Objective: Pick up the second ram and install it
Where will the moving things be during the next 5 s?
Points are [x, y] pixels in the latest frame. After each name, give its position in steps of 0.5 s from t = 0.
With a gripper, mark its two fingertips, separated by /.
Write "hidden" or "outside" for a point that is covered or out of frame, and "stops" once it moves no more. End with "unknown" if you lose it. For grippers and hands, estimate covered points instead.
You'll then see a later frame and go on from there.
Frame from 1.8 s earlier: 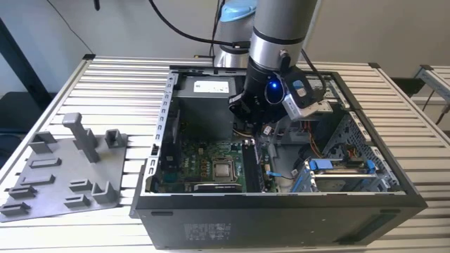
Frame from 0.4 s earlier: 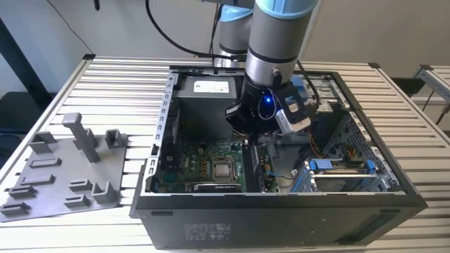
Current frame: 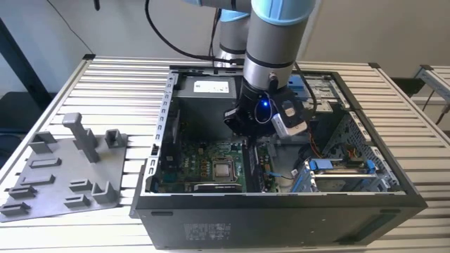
black gripper: [248, 153]/[252, 153] [247, 156]/[251, 156] [247, 158]/[251, 158] [247, 159]/[251, 159] stops

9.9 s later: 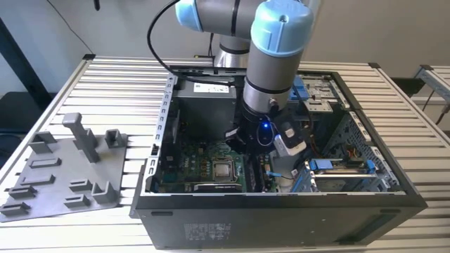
black gripper: [248, 163]/[252, 163] [248, 164]/[252, 164] [248, 164]/[252, 164] [248, 164]/[252, 164] [247, 164]/[254, 163] [247, 161]/[256, 160] [247, 158]/[256, 157] [248, 154]/[257, 154] stops

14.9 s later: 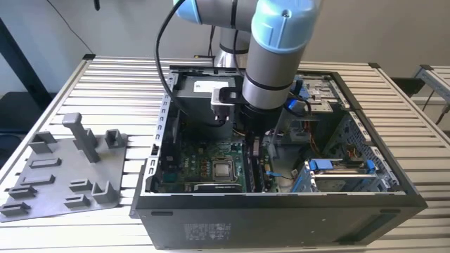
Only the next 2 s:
black gripper: [253, 160]/[252, 157] [253, 161]/[252, 158] [254, 160]/[253, 157] [255, 154]/[254, 152] [256, 149]/[255, 147]

